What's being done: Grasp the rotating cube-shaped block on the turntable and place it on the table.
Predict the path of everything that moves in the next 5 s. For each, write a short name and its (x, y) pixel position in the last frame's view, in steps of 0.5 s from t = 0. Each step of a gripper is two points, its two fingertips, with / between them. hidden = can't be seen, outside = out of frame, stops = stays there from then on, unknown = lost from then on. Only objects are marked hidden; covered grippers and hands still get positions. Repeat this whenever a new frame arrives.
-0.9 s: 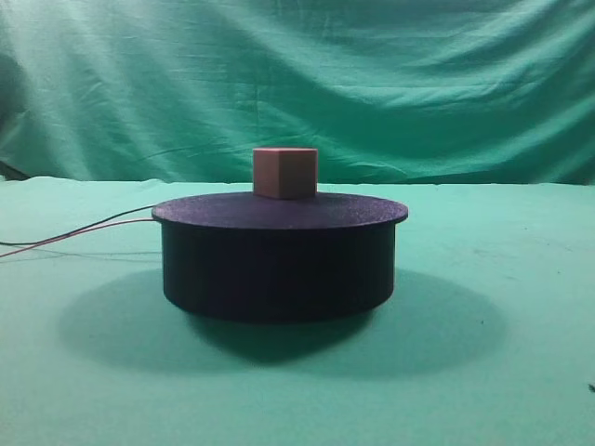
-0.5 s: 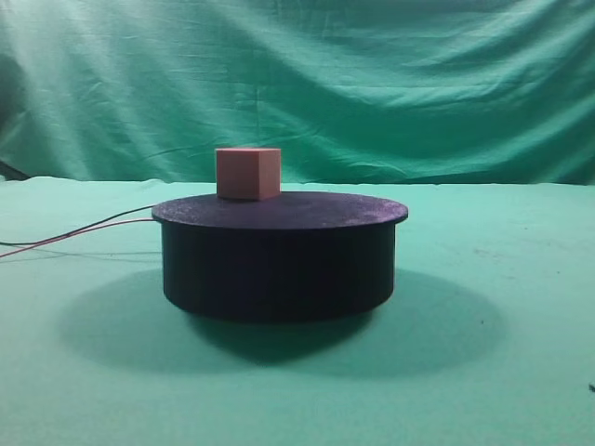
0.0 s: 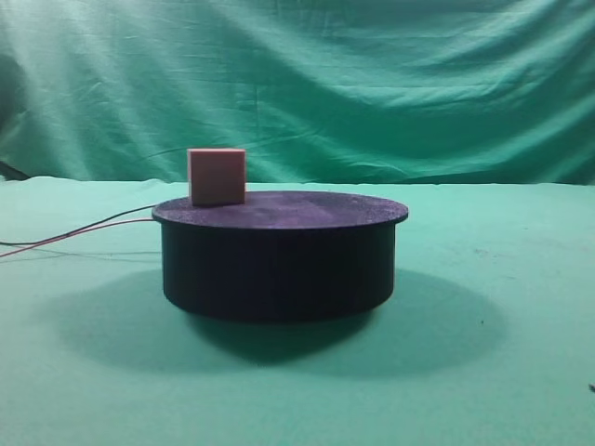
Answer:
reddish-brown cube block: (217, 177) (205, 181) (241, 185) (296, 187) (338, 184) hidden hidden hidden hidden hidden hidden
black robot gripper: outside outside outside (437, 0)/(516, 46) (347, 83)/(460, 120) outside outside outside outside outside outside

